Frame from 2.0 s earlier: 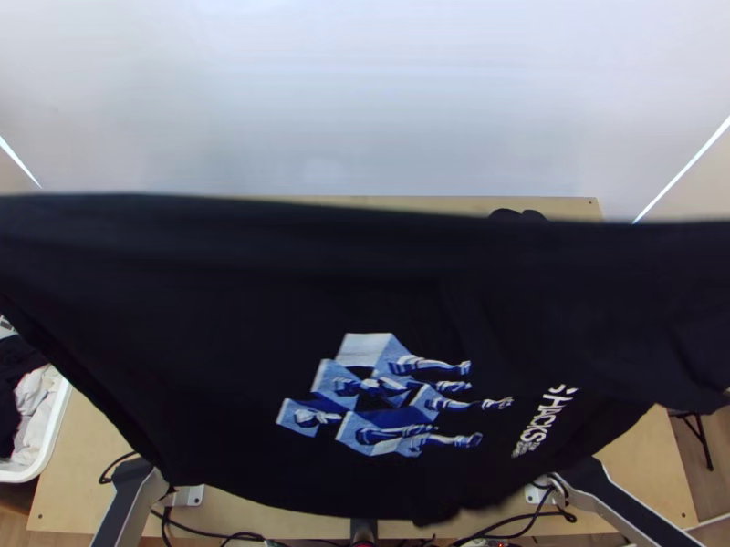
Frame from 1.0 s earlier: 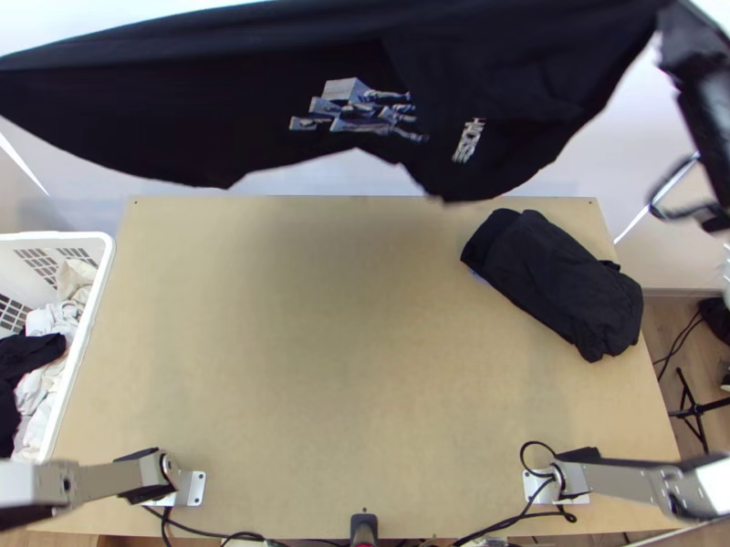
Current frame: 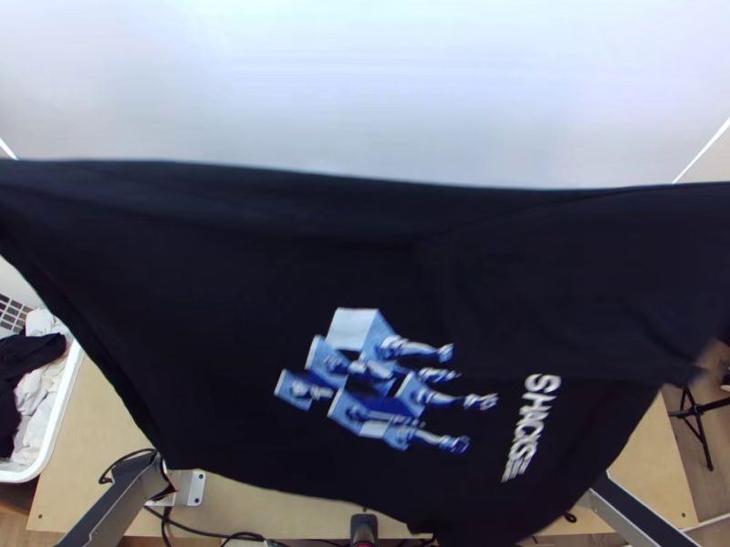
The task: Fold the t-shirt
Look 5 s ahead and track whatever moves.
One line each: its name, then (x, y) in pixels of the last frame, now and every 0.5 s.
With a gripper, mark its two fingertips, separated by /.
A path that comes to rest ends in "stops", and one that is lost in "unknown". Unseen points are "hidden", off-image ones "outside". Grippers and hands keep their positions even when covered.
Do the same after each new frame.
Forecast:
black t-shirt with blue chess print: (383, 330) (356, 365) (359, 366) (357, 364) (357, 354) (357, 347) (357, 350) (358, 357) (358, 364) (358, 368) (359, 370)
robot's left gripper: outside (133, 265)/(133, 265) (176, 268)/(176, 268) (196, 247)/(196, 247) (207, 240)/(207, 240) (204, 233)/(204, 233) (207, 255)/(207, 255) (198, 273)/(198, 273) (196, 283)/(196, 283) (198, 295)/(198, 295) (199, 306)/(199, 306)
robot's right gripper: outside (522, 229)/(522, 229) (498, 227)/(498, 227) (486, 235)/(486, 235) (483, 216)/(483, 216) (476, 206)/(476, 206) (476, 214)/(477, 214) (483, 227)/(484, 228) (480, 257)/(480, 257) (485, 280)/(486, 280) (487, 298)/(488, 298)

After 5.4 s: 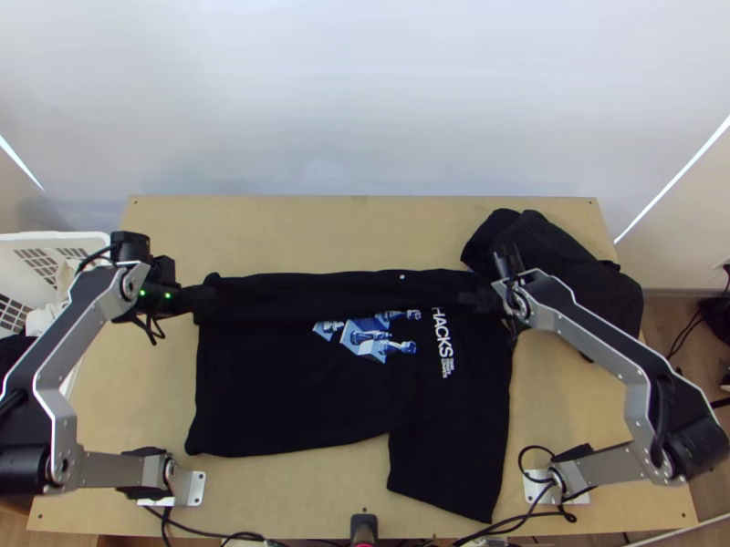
robot's left gripper: (193, 309)/(212, 305) (175, 317)/(201, 313) (172, 314)/(199, 310) (180, 308)/(208, 304) (212, 295)/(239, 293) (218, 291)/(244, 289) (220, 305)/(247, 305) (207, 350)/(235, 357) (200, 357)/(228, 365) (192, 355)/(220, 364) (157, 395)/(177, 414)
robot's right gripper: (486, 304)/(497, 306) (507, 351)/(536, 356) (514, 365)/(543, 370) (492, 328)/(521, 334) (491, 326)/(519, 332) (501, 335)/(522, 341) (512, 351)/(534, 359) (501, 412)/(538, 419) (496, 438)/(519, 439) (497, 437)/(504, 437) (498, 431)/(498, 431)

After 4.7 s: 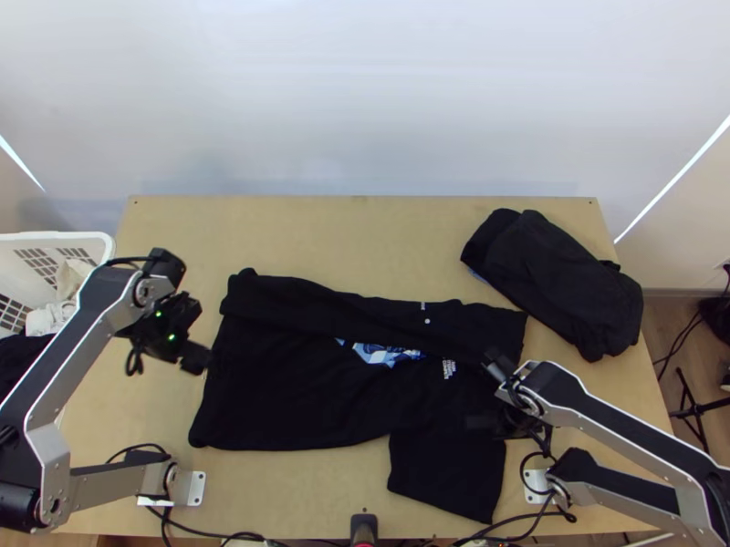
black t-shirt with blue chess print: (364, 381) (364, 379) (364, 379) (364, 379) (364, 375) (365, 352) (367, 246) (354, 114) (359, 219) (349, 280) (339, 342)
robot's left gripper: (175, 364)/(202, 375) (164, 413)/(181, 433) (188, 426)/(199, 440) (183, 434)/(196, 453) (193, 439)/(200, 450) (215, 354)/(215, 354) (173, 189)/(173, 189) (2, 74)/(2, 74) outside (24, 217)/(24, 217) (127, 273)/(127, 273)
robot's right gripper: (500, 435)/(500, 435) (498, 431)/(498, 431) (497, 430)/(497, 430) (497, 430)/(497, 430) (495, 427)/(495, 427) (482, 350)/(483, 350) (504, 176)/(504, 176) outside outside (586, 209)/(586, 209) (481, 262)/(481, 262)

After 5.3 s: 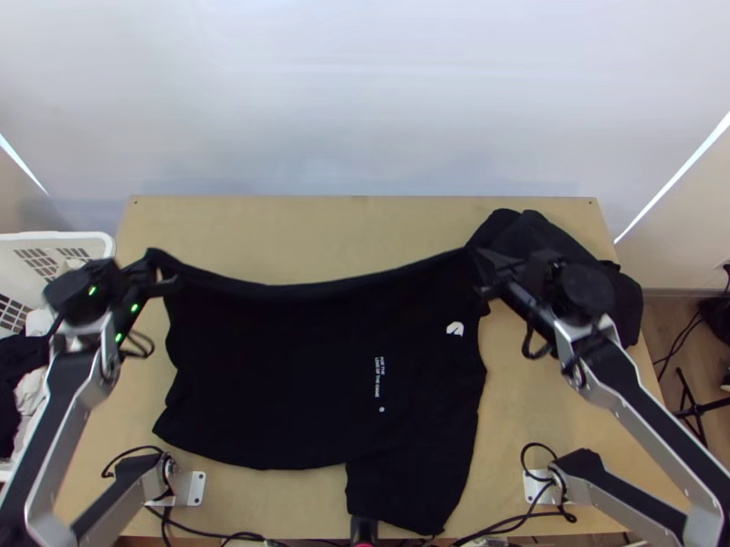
black t-shirt with blue chess print: (333, 378) (334, 365) (331, 353) (330, 348) (329, 350) (328, 354) (327, 358) (326, 360) stops
robot's left gripper: (157, 255)/(157, 255) (197, 235)/(197, 235) (197, 235)/(197, 235) (201, 230)/(201, 230) (209, 246)/(209, 246) (205, 257)/(205, 257) (200, 262)/(200, 262) (201, 272)/(201, 272) (178, 284)/(200, 281) (158, 271)/(190, 265) (140, 316)/(177, 318)
robot's right gripper: (469, 247)/(469, 247) (460, 219)/(460, 219) (456, 216)/(456, 216) (460, 217)/(460, 217) (464, 234)/(464, 234) (468, 259)/(468, 259) (466, 280)/(466, 280) (459, 306)/(460, 306) (452, 322)/(490, 328) (463, 332)/(505, 344) (461, 376)/(506, 389)

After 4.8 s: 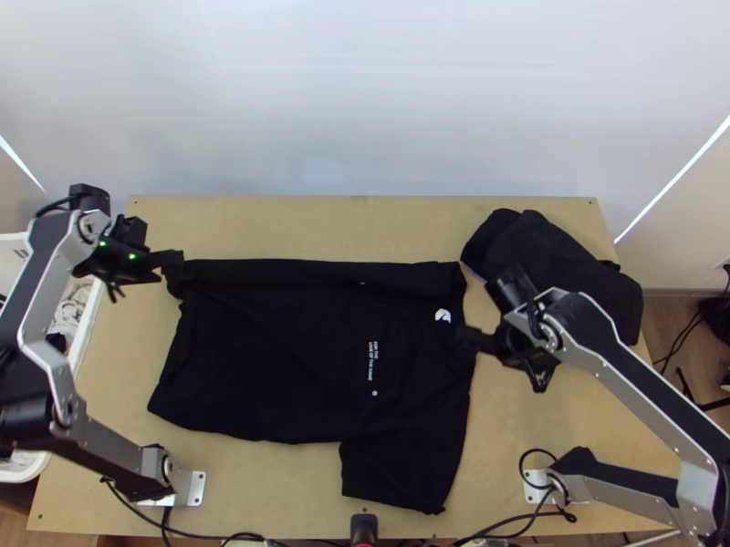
black t-shirt with blue chess print: (322, 361) (322, 361) (322, 361) (322, 361) (322, 361) (322, 361) (322, 360) (325, 352) (327, 330) (326, 311) (326, 303)
robot's left gripper: (158, 282)/(191, 277) (124, 375)/(158, 393) (148, 396)/(170, 417) (158, 403)/(160, 404) (163, 405)/(163, 405) (163, 404)/(163, 404) (163, 395)/(163, 395) (167, 371)/(167, 371) (164, 328)/(164, 328) (165, 286)/(165, 286) (177, 271)/(177, 271)
robot's right gripper: (460, 354)/(503, 366) (461, 409)/(509, 422) (458, 426)/(504, 436) (459, 443)/(501, 448) (444, 460)/(479, 458) (448, 464)/(464, 462) (449, 453)/(450, 453) (444, 415)/(444, 415) (450, 365)/(450, 365) (454, 310)/(455, 310) (461, 273)/(461, 273)

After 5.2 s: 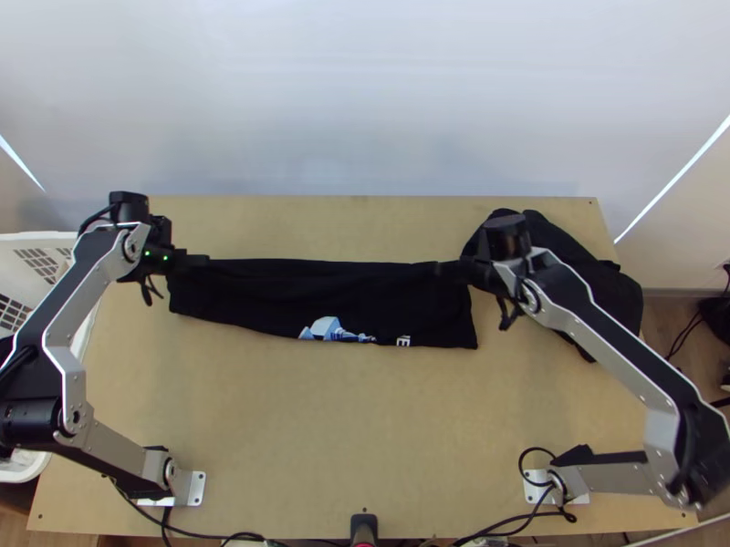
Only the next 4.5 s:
black t-shirt with blue chess print: (326, 300) (324, 298) (321, 297) (318, 295) (318, 295) (318, 295) (319, 295) (294, 292) (252, 287) (279, 283)
robot's left gripper: (185, 266)/(185, 266) (180, 262)/(180, 262) (166, 274)/(166, 274) (159, 265)/(186, 261) (148, 271)/(177, 261) (165, 293)/(186, 284) (194, 289)/(213, 280) (205, 281)/(206, 281) (135, 269)/(137, 268) (240, 253)/(242, 253)
robot's right gripper: (456, 265)/(456, 265) (446, 257)/(446, 257) (445, 255)/(445, 255) (434, 245)/(466, 246) (449, 233)/(490, 237) (453, 244)/(495, 247) (453, 245)/(495, 248) (461, 240)/(504, 245) (468, 244)/(511, 251) (483, 242)/(526, 251)

